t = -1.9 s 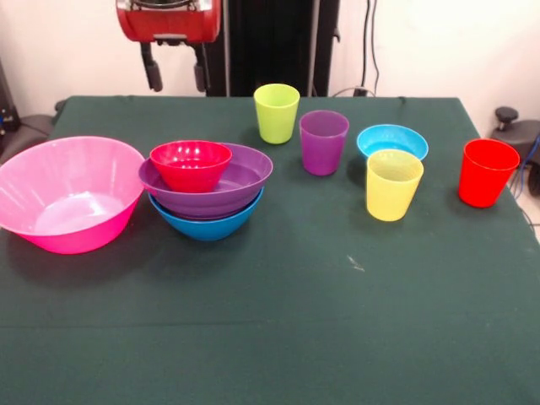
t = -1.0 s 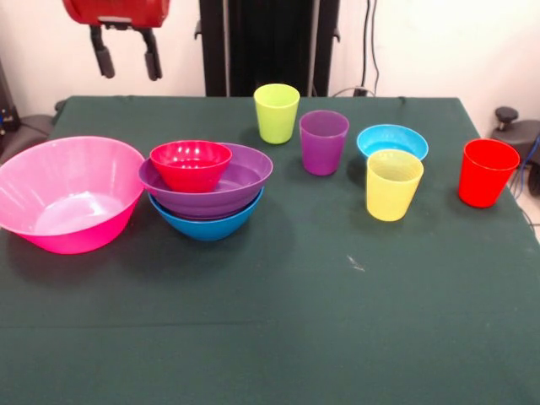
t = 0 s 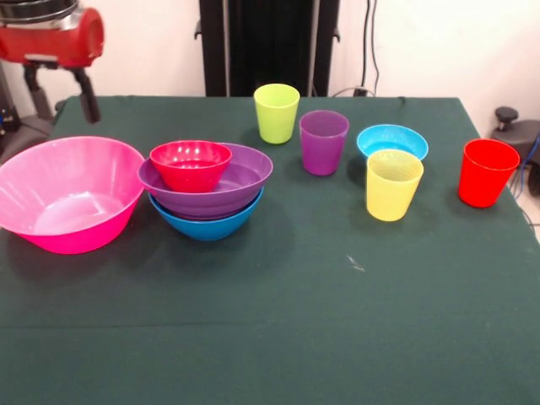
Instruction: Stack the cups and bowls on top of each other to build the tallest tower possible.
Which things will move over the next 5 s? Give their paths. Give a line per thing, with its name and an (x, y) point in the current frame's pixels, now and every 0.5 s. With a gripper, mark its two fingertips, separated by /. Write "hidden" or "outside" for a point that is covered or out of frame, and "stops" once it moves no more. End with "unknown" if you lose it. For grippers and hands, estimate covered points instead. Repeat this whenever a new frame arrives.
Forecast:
gripper: (103, 116)/(69, 113) (58, 154)/(23, 150) (59, 185)/(24, 181) (97, 198)/(61, 194) (106, 204)/(68, 199) (85, 204)/(48, 197) (89, 206)/(55, 198) (97, 216)/(65, 205) (119, 217)/(90, 206) (127, 212)/(98, 201) (121, 210)/(94, 199)

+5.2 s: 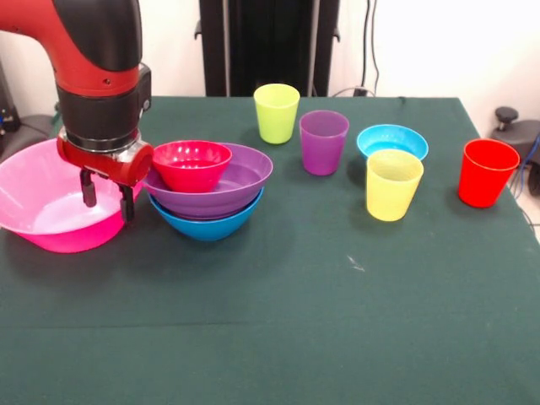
large pink bowl: (67, 192) (65, 192) (65, 191) (63, 191) (60, 190) (60, 190) (46, 187) (35, 186) (36, 170) (45, 130) (52, 100)
gripper: (124, 218)/(98, 207) (131, 222)/(105, 211) (134, 221)/(109, 211) (137, 223)/(113, 213) (135, 222)/(111, 211) (135, 221)/(110, 211) (113, 212)/(107, 209) (98, 205)/(97, 205) (93, 184)/(93, 184) (98, 147)/(98, 147) (104, 104)/(104, 104)

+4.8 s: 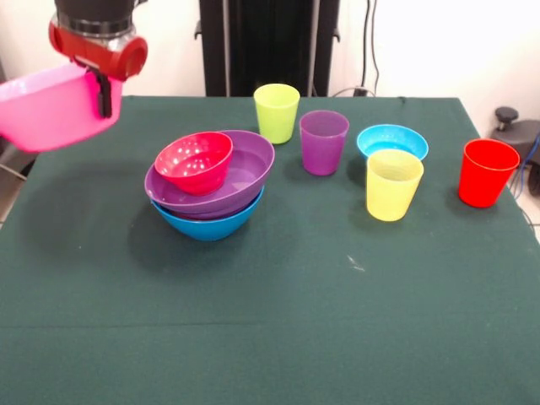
large pink bowl: (47, 106) (59, 89) (114, 88) (176, 99) (186, 105) (179, 111) (181, 123) (192, 126) stops
gripper: (102, 117)/(102, 117) (116, 94)/(116, 94) (167, 92)/(167, 92) (241, 101)/(241, 101) (248, 108)/(248, 108) (238, 118)/(238, 118) (244, 128)/(244, 128) (245, 138)/(245, 138) (245, 138)/(245, 138) (242, 136)/(242, 136) (249, 131)/(249, 131)

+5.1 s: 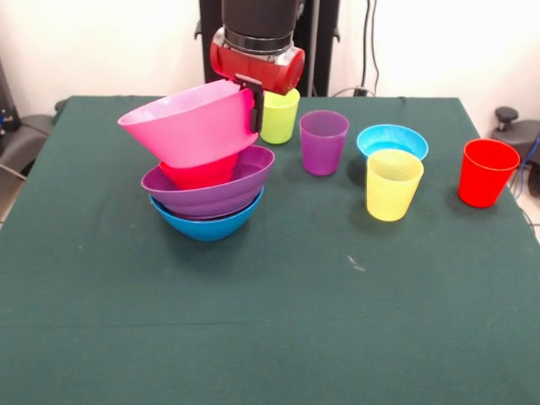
large pink bowl: (192, 123) (190, 127) (187, 129) (185, 129) (183, 130) (183, 130) (184, 131) (185, 132) (186, 133) (186, 135) (186, 138)
small red bowl: (198, 169) (197, 170) (197, 170) (197, 170) (197, 171) (198, 172) (198, 173) (198, 174) (198, 176) (198, 179) (197, 182)
gripper: (250, 131)/(250, 131) (247, 138)/(247, 138) (242, 149)/(242, 149) (236, 151)/(236, 151) (234, 152)/(234, 152) (234, 153)/(234, 153) (234, 156)/(234, 156) (237, 160)/(237, 160) (236, 162)/(236, 162) (235, 164)/(235, 164) (237, 166)/(237, 166)

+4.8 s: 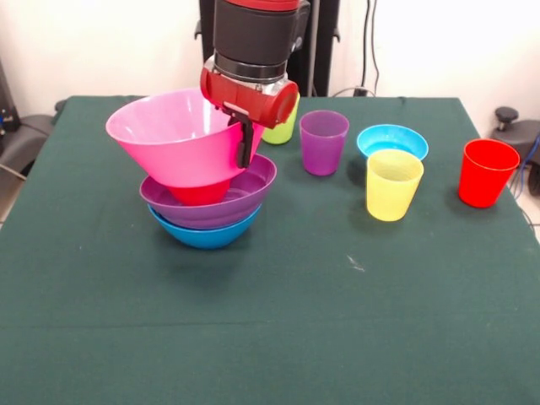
large pink bowl: (186, 137) (186, 139) (184, 142) (182, 146) (181, 147) (183, 147) (183, 147) (186, 146) (203, 144) (219, 138) (219, 142)
small red bowl: (197, 181) (197, 184) (195, 188) (193, 192) (192, 193) (193, 193) (193, 193) (194, 193) (194, 192) (194, 191) (196, 188)
wide purple bowl: (208, 190) (208, 193) (207, 197) (205, 201) (206, 202) (207, 202) (208, 202) (208, 203) (208, 204) (208, 204) (194, 203)
large blue bowl: (205, 214) (204, 218) (203, 221) stops
gripper: (237, 165)/(237, 165) (236, 167)/(236, 167) (235, 170)/(235, 170) (236, 170)/(236, 170) (238, 169)/(238, 169) (240, 168)/(240, 168) (241, 167)/(241, 167) (245, 165)/(245, 165) (260, 160)/(260, 160) (272, 150)/(272, 150) (252, 172)/(252, 172)

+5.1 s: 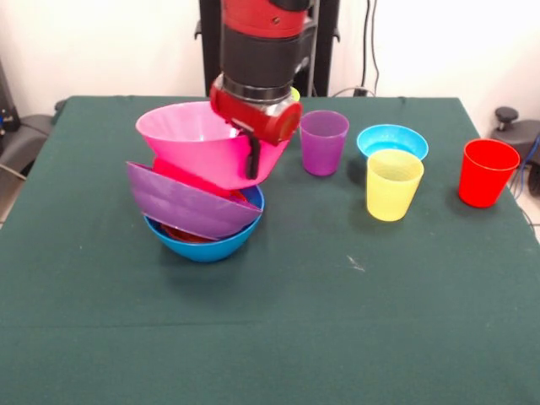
large pink bowl: (219, 143) (215, 144) (213, 143) (215, 133) (227, 105) (208, 77) (184, 68) (166, 65) (158, 72) (162, 92) (173, 107)
wide purple bowl: (191, 202) (188, 202) (192, 205) (201, 207) stops
gripper: (249, 174)/(249, 174) (235, 181)/(235, 181) (237, 181)/(237, 181) (256, 154)/(256, 154) (274, 123)/(274, 123) (268, 80)/(268, 80) (233, 79)/(233, 79) (213, 77)/(213, 77) (202, 80)/(202, 80) (200, 101)/(200, 101) (214, 120)/(214, 120)

